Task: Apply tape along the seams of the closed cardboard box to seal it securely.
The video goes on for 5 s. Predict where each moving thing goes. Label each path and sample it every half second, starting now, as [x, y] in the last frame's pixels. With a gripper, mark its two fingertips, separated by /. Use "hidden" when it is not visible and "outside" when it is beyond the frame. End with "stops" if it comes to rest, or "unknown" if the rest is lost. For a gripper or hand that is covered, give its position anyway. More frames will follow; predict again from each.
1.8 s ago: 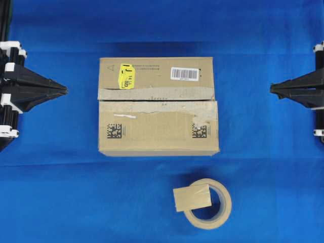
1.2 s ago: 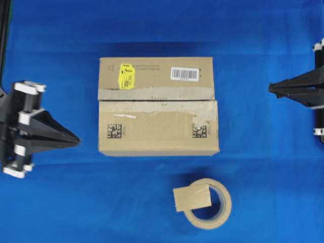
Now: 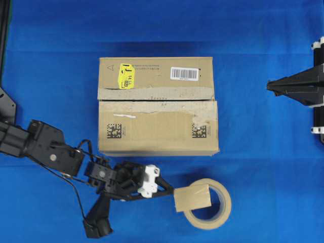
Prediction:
piece of tan tape: [192, 197] [193, 197] [191, 197] [179, 188] [166, 152] [167, 120] [169, 101] [163, 98] [158, 100] stops
robot's left gripper: [176, 196]/[161, 198] [190, 202]/[174, 204] [182, 202]/[180, 202] [170, 196]/[169, 196] [158, 154]/[157, 155] [157, 116]/[156, 117] [168, 106]/[167, 107] [152, 102]/[150, 102] [145, 105]/[144, 105] stops
robot's right gripper: [277, 93]/[276, 81] [276, 95]/[275, 83] [275, 95]/[274, 83] [275, 95]/[274, 83] [281, 91]/[279, 79] [283, 88]/[282, 76] [283, 89]/[282, 77] [280, 90]/[279, 78] [266, 93]/[265, 81] [219, 96]/[219, 82] [181, 97]/[183, 68]

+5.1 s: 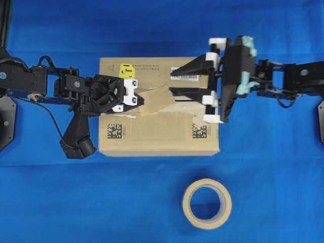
piece of tan tape: [156, 100] [155, 101] [155, 101] [154, 100] [153, 100] [151, 100] stops
robot's left gripper: [145, 106]/[143, 106] [145, 106]/[143, 106] [145, 106]/[143, 106] [145, 104]/[143, 105] [153, 95]/[136, 103] [149, 95]/[131, 102] [144, 92]/[126, 100] [140, 87]/[125, 100] [145, 96]/[144, 98] [158, 102]/[157, 104] [148, 98]/[148, 100]
robot's right gripper: [176, 96]/[179, 68] [167, 110]/[169, 84] [168, 113]/[171, 88] [169, 113]/[171, 88] [169, 112]/[172, 88] [169, 113]/[173, 89] [170, 113]/[173, 89] [171, 108]/[174, 82] [167, 87]/[168, 78] [150, 90]/[151, 81] [148, 101]/[150, 93]

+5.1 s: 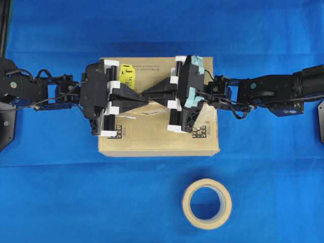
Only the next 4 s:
robot's left gripper: [145, 97]/[145, 99] [133, 95]/[133, 97] [132, 96]/[133, 98] [151, 106]/[151, 108] [152, 103]/[152, 105] [142, 106]/[142, 108] [132, 108]/[132, 110] [132, 113]/[132, 115] [102, 105]/[102, 107]
robot's right gripper: [149, 102]/[151, 94] [165, 107]/[167, 98] [173, 104]/[175, 96] [164, 97]/[166, 88] [150, 105]/[152, 96] [157, 114]/[159, 106] [170, 118]/[172, 110] [174, 117]/[176, 108] [215, 106]/[215, 95]

